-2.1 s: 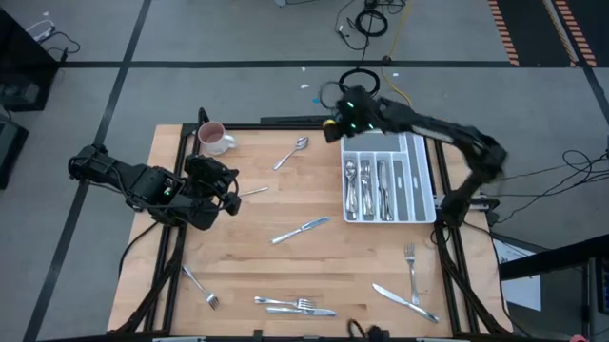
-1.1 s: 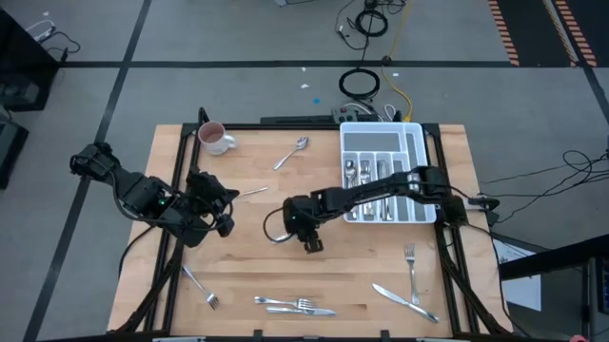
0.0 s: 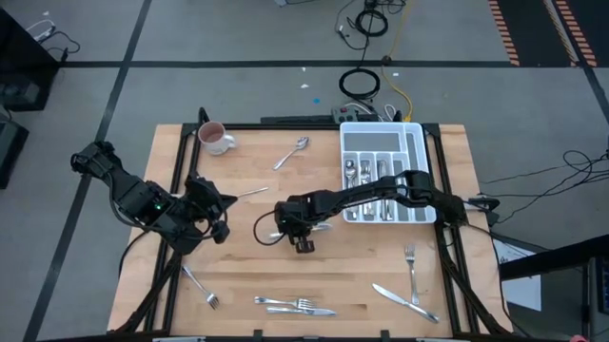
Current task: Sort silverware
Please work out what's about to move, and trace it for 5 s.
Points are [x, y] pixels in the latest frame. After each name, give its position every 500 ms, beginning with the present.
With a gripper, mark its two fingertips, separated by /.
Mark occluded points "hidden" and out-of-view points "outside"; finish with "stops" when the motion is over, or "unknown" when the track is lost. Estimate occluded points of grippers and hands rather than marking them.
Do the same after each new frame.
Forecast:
silver table knife: [301, 231] [292, 226] hidden hidden hidden hidden [386, 188] stops
robot's left gripper: [237, 198]/[238, 199] [235, 197]/[235, 198] [233, 196]/[234, 197] [234, 190]/[234, 192] [234, 189]/[235, 190] [234, 188]/[235, 189] [234, 188]/[235, 189] [233, 187]/[233, 188] [232, 185]/[233, 186] [228, 178]/[229, 179] [226, 170]/[227, 171]
robot's right gripper: [292, 231]/[292, 231] [293, 222]/[293, 222] [333, 206]/[333, 206] [384, 199]/[384, 199] [402, 191]/[402, 191] [391, 191]/[391, 191] [383, 192]/[383, 192] [379, 191]/[379, 191] [380, 197]/[381, 195] [395, 260]/[401, 258] [410, 273]/[424, 271]

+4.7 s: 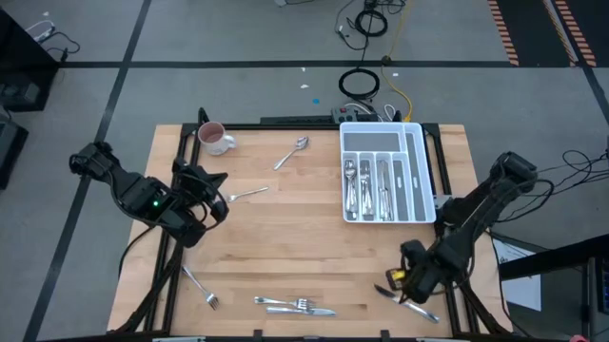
silver fork: hidden [412, 273] [412, 273] [410, 273] [405, 275] [392, 247] [378, 212] [366, 181] [366, 183] stops
robot's left gripper: [227, 174]/[228, 175] [226, 170]/[227, 171] [226, 169]/[227, 170] [225, 165]/[226, 165] [225, 164]/[226, 165] [225, 164]/[226, 165] [225, 164]/[226, 165] [225, 161]/[226, 162] stops
robot's right gripper: [401, 280]/[411, 278] [408, 269]/[422, 267] [403, 268]/[415, 268] [407, 270]/[408, 269] [403, 270]/[403, 270] [395, 253]/[395, 253] [377, 212]/[377, 212] [363, 173]/[363, 173] [364, 170]/[364, 170] [365, 182]/[365, 182] [362, 184]/[367, 183]

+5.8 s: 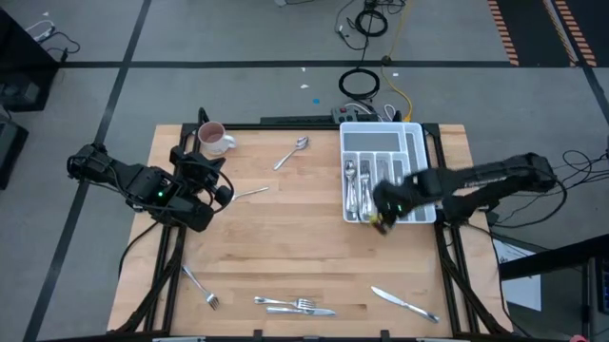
robot's left gripper: [225, 158]/[226, 159] [225, 158]/[226, 159] [226, 159]/[227, 160] [229, 179]/[230, 180] [255, 217]/[256, 218] [275, 278]/[275, 280] [287, 274]/[286, 275] [295, 280]/[295, 281] [294, 277]/[294, 290] [290, 286]/[290, 300] [290, 291]/[290, 305]
robot's right gripper: [377, 216]/[383, 211] [391, 274]/[395, 267] [404, 310]/[408, 298] [376, 305]/[380, 292] [354, 274]/[358, 261] [377, 283]/[379, 269] stops

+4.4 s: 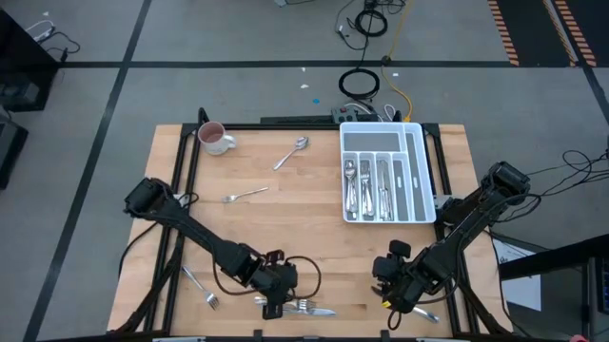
silver fork: [286, 302] [286, 302] [286, 302] [286, 304] [286, 307] hidden [276, 239] [278, 225] [280, 212] [288, 213] [291, 215]
robot's left gripper: [290, 285]/[290, 298] [290, 291]/[290, 305] [295, 294]/[295, 308] [295, 296]/[294, 309] [296, 300]/[296, 301] [297, 270]/[298, 270] [285, 234]/[285, 234] [290, 218]/[290, 218] [296, 210]/[296, 210] [304, 211]/[304, 211] [305, 206]/[304, 206]
robot's right gripper: [378, 285]/[380, 270] [378, 284]/[380, 270] [375, 282]/[378, 268] [376, 282]/[378, 268] [374, 281]/[377, 267] [349, 259]/[357, 250] [323, 237]/[330, 237] [313, 221]/[319, 224] [312, 212]/[318, 215] stops

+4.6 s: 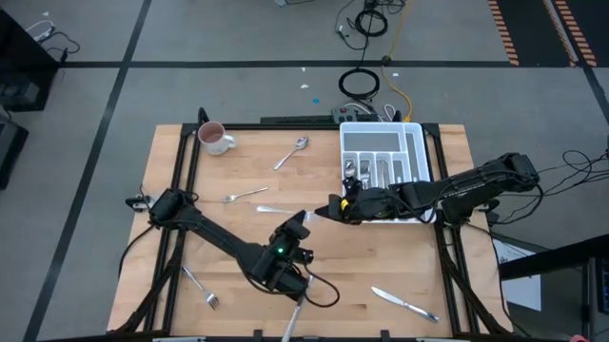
silver fork: [289, 213] [292, 216] [295, 220] [301, 219] [329, 208] [369, 199] [375, 185] [379, 173] [368, 172] [367, 181] [367, 185]
robot's left gripper: [304, 210]/[304, 210] [305, 206]/[305, 206] [306, 212]/[304, 215] [301, 213]/[299, 219] [272, 204]/[272, 214] [270, 204]/[270, 214] [259, 179]/[263, 190] [228, 147]/[238, 156] [231, 165]/[239, 172] stops
robot's right gripper: [315, 212]/[316, 213] [315, 213]/[315, 213] [316, 213]/[316, 213] [320, 206]/[320, 206] [341, 204]/[341, 204] [378, 185]/[378, 185] [385, 148]/[385, 148] [377, 154]/[377, 154] [364, 161]/[364, 161] [365, 170]/[365, 170] [359, 166]/[359, 162]

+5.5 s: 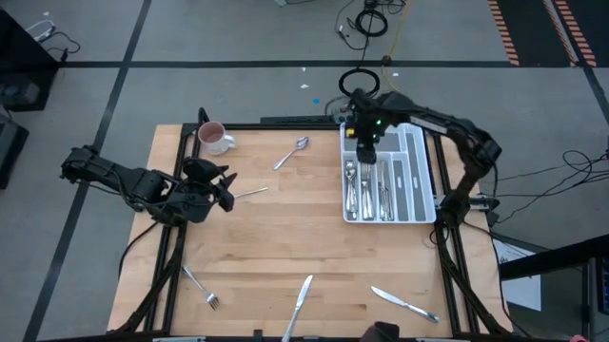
silver table knife: [404, 304] [404, 304] [404, 304] [404, 304] [405, 302] [406, 300] [400, 298] [383, 292] [335, 248] [310, 244] [309, 243]
robot's left gripper: [229, 167]/[237, 174] [238, 174]/[246, 181] [248, 180]/[255, 188] [250, 182]/[257, 189] [251, 182]/[258, 189] [250, 182]/[257, 189] [249, 182]/[256, 189] [249, 181]/[256, 189] [244, 178]/[252, 185] [240, 174]/[248, 182] [234, 168]/[241, 176]
robot's right gripper: [356, 158]/[357, 147] [378, 212]/[379, 200] [391, 279]/[395, 267] [406, 312]/[410, 299] [411, 314]/[414, 301] [414, 304]/[414, 300] [409, 302]/[409, 302] [388, 298]/[388, 298] [343, 255]/[343, 255] [319, 231]/[320, 231] [305, 252]/[311, 239]

